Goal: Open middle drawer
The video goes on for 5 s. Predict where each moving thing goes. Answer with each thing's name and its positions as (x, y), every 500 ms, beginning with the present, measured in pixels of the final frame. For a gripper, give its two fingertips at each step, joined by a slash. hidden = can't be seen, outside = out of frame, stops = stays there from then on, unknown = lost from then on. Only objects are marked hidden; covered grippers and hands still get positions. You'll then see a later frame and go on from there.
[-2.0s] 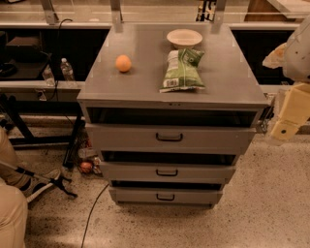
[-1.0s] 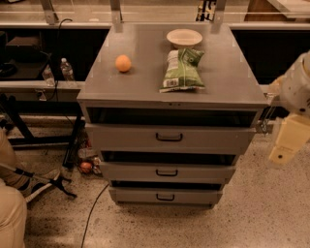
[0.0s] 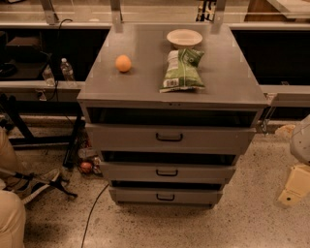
robot gripper: (276, 133)/(279, 205) (271, 142)/(276, 214) (258, 154)/(267, 221) (247, 161)/(258, 223) (240, 163)/(254, 222) (233, 166)/(249, 222) (224, 166)/(241, 219) (216, 165)/(232, 215) (213, 164)/(230, 213) (208, 163)/(225, 211) (204, 162)/(220, 208)

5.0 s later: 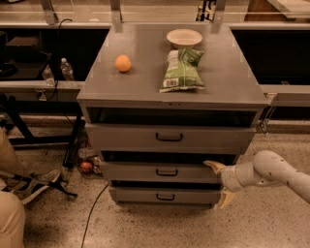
robot gripper: (204, 162)/(220, 208) (204, 159)/(217, 204) (203, 157)/(213, 201) (202, 157)/(211, 199) (202, 162)/(209, 199) (205, 164)/(207, 190) (207, 167)/(209, 182) (207, 167)/(209, 182) (208, 168)/(209, 182) (208, 168)/(209, 182) (208, 168)/(211, 195)

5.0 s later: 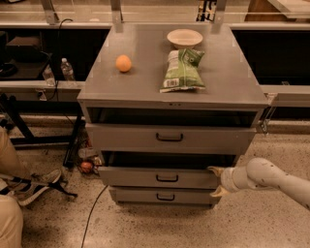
gray drawer with black handle: (167, 172) (167, 172) (167, 172) (167, 172) (167, 173) (167, 175) (167, 175) (167, 176) (167, 177) stops
robot gripper: (208, 168)/(211, 195) (209, 163)/(219, 208) (206, 161)/(215, 208) (204, 165)/(209, 202) (203, 168)/(204, 195) (204, 169)/(204, 187) (204, 171)/(204, 187) (204, 172)/(204, 187) (204, 174)/(205, 190) (205, 177)/(205, 194) (205, 179)/(205, 195)

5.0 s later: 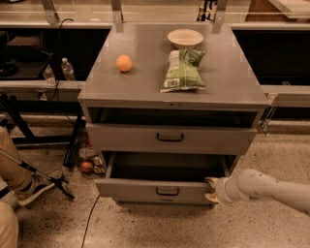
gray drawer with black handle: (168, 180) (167, 183) (167, 185) (167, 188) (167, 191) (167, 192) (167, 195) stops
robot gripper: (205, 179)/(205, 195) (205, 185)/(206, 202) (206, 190)/(206, 207) (207, 197)/(207, 214) (208, 204)/(207, 223) (208, 207)/(207, 225) (209, 212)/(207, 232) (209, 213)/(208, 235) (209, 214)/(209, 243) (224, 200)/(221, 240) (240, 186)/(233, 238)

